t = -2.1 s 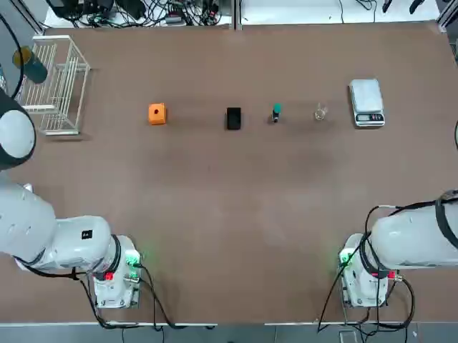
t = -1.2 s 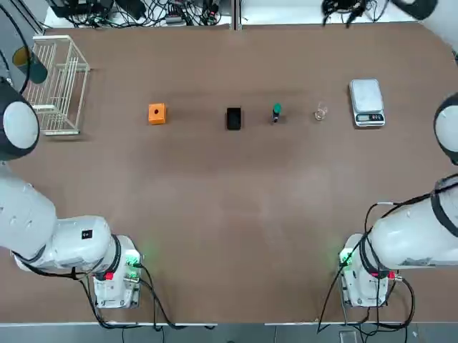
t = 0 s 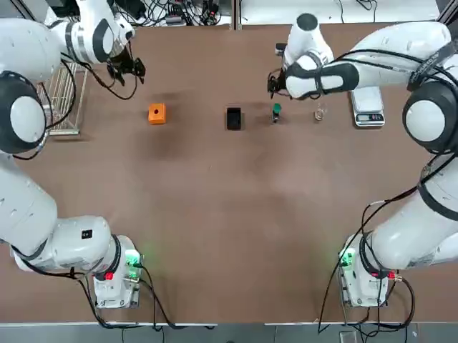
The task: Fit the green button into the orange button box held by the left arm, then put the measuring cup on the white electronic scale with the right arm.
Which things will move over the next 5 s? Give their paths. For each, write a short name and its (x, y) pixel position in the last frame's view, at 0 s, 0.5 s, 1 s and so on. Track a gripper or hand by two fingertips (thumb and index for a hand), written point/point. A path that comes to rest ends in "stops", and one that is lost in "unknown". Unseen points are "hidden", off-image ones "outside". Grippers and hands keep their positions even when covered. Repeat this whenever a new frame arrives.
orange button box: (157, 114) (157, 114) (157, 114) (157, 114) (157, 114) (157, 114) (157, 114) (157, 114) (154, 107) (151, 97) (148, 87)
green push button: (276, 112) (276, 112) (276, 112) (276, 112) (276, 112) (277, 112) (275, 104) (271, 92) (255, 86) (246, 93) (241, 102)
left gripper: (123, 86)/(142, 84) (133, 94)/(151, 91) (141, 104)/(160, 101) (145, 111)/(163, 109) (147, 112)/(165, 109) (147, 114)/(165, 111) (147, 115)/(165, 113) (147, 116)/(165, 115) (145, 109)/(162, 109) (142, 99)/(160, 99) (139, 89)/(158, 89)
right gripper: (271, 98)/(291, 99) (271, 106)/(288, 107) (270, 110)/(285, 111) (270, 111)/(283, 111) (272, 111)/(282, 111) (272, 110)/(281, 110) (271, 102)/(280, 102) (267, 89)/(277, 90) (251, 84)/(261, 84) (242, 90)/(252, 91) (236, 99)/(246, 100)

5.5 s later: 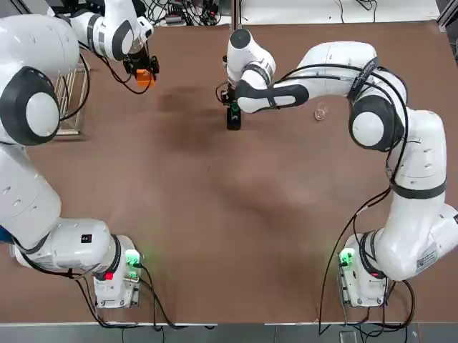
orange button box: (145, 76) (146, 76) (146, 76) (148, 72) (150, 68) (154, 65) (163, 62) (176, 59) (203, 69) (216, 80) (225, 90)
left gripper: (137, 79)/(155, 79) (137, 79)/(155, 79) (137, 79)/(156, 79) (139, 74)/(159, 75) (141, 70)/(161, 71) (144, 68)/(164, 69) (153, 65)/(174, 65) (166, 62)/(186, 61) (193, 71)/(213, 70) (206, 82)/(226, 81) (215, 92)/(234, 92)
right gripper: (230, 108)/(240, 109) (230, 110)/(239, 110) (229, 111)/(238, 112) (229, 111)/(238, 112) (229, 111)/(239, 112) (227, 109)/(241, 111) (237, 88)/(255, 90) (255, 53)/(276, 57) (301, 22)/(326, 25) (335, 14)/(362, 15) (365, 10)/(393, 11)

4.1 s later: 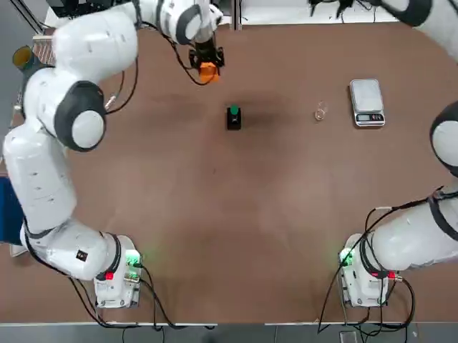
orange button box: (209, 71) (218, 82) (227, 92) (233, 100) (233, 103) stops
left gripper: (199, 74)/(219, 73) (208, 84)/(227, 83) (217, 95)/(235, 94) (223, 103)/(241, 102) (224, 106)/(242, 106) stops
right gripper: (311, 16)/(337, 19) (341, 13)/(368, 14) (371, 9)/(399, 10) (372, 17)/(399, 17) (337, 46)/(360, 46) (319, 74)/(339, 75) (312, 94)/(330, 96) (312, 103)/(327, 104) (313, 108)/(326, 109) (314, 111)/(325, 112) (314, 114)/(325, 114)

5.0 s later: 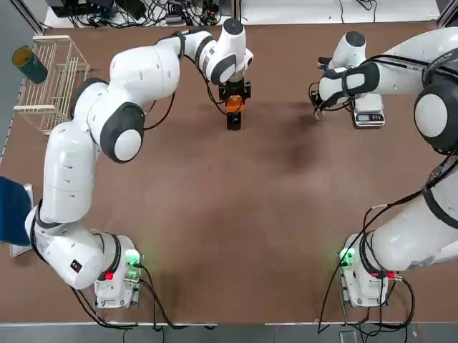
small clear measuring cup: (321, 112) (320, 112) (320, 112) (320, 111) (322, 106) (336, 94) (364, 81) (373, 82) (369, 88) (368, 91) (367, 91)
left gripper: (226, 106)/(244, 105) (226, 107)/(244, 106) (227, 108)/(245, 107) (227, 109)/(245, 109) (226, 111)/(244, 110) (226, 111)/(244, 111) stops
right gripper: (314, 114)/(325, 114) (315, 113)/(325, 113) (315, 111)/(325, 111) (316, 110)/(325, 110) (318, 104)/(327, 104) (332, 91)/(341, 91) (361, 79)/(369, 79) (369, 80)/(377, 80) (365, 86)/(373, 86) (364, 88)/(372, 88) (364, 90)/(372, 90)
human hand: outside outside outside outside outside outside (217, 340)/(224, 335) (242, 326)/(249, 322) (275, 310)/(281, 308) (259, 329)/(265, 325) outside

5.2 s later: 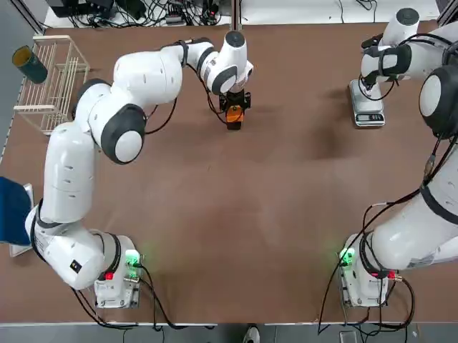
right gripper: (364, 90)/(372, 90) (363, 91)/(373, 90) (362, 91)/(373, 90) (361, 89)/(375, 88) (363, 85)/(379, 81) (367, 73)/(385, 67) (369, 55)/(391, 47) (385, 19)/(411, 14) (389, 13)/(416, 10) (391, 11)/(418, 10) (396, 9)/(423, 9)

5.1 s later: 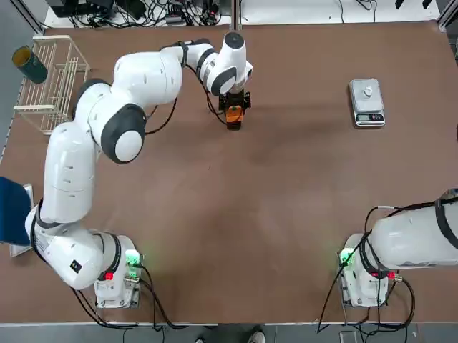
left gripper: (225, 115)/(245, 114) (225, 113)/(245, 111) (225, 113)/(245, 111) (224, 112)/(244, 110) (224, 111)/(244, 109) (224, 109)/(244, 108) (224, 108)/(242, 106) (230, 107)/(237, 106) (233, 108)/(236, 108) stops
right gripper: (397, 9)/(424, 9) (391, 9)/(419, 8) (391, 11)/(419, 9) (395, 10)/(422, 8) (398, 8)/(426, 7) (399, 8)/(428, 6) (399, 7)/(427, 6) (396, 4)/(425, 3) (392, 4)/(420, 1) (389, 5)/(417, 0) (389, 5)/(417, 0)

